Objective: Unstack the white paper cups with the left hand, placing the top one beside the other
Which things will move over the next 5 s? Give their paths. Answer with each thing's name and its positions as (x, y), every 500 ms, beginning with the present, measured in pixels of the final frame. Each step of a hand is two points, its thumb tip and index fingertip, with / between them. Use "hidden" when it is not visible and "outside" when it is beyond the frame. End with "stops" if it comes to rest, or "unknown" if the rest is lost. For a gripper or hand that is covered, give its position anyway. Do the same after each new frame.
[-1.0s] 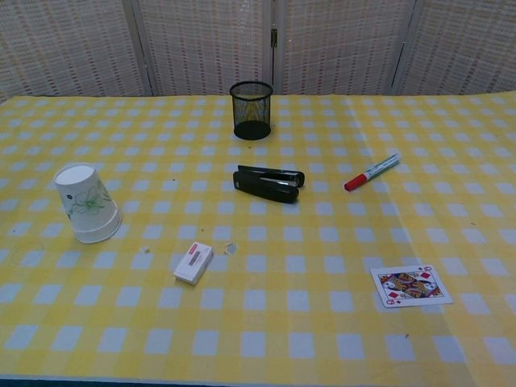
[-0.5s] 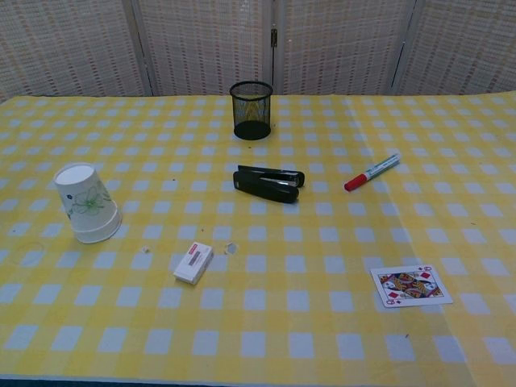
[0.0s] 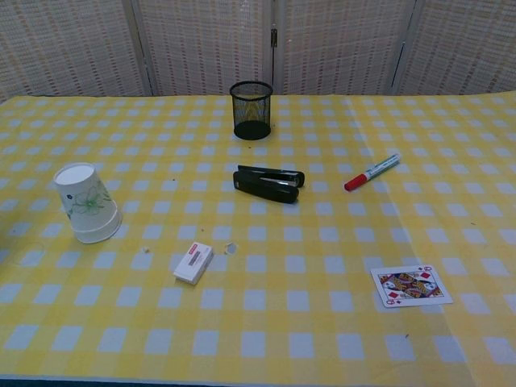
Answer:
white paper cup with green flower: (85, 198) (85, 198) (85, 198) (85, 198) (85, 198) (85, 197) (77, 172) (30, 143) (14, 182) (35, 203) (40, 206)
left robot hand: outside (30, 171)/(73, 120) (42, 188)/(85, 146) (56, 193)/(92, 160) (62, 193)/(96, 165) (64, 190)/(94, 167) (54, 167)/(85, 143) (0, 137)/(35, 110) (2, 179)/(19, 152) (10, 198)/(39, 169) (10, 198)/(40, 150)

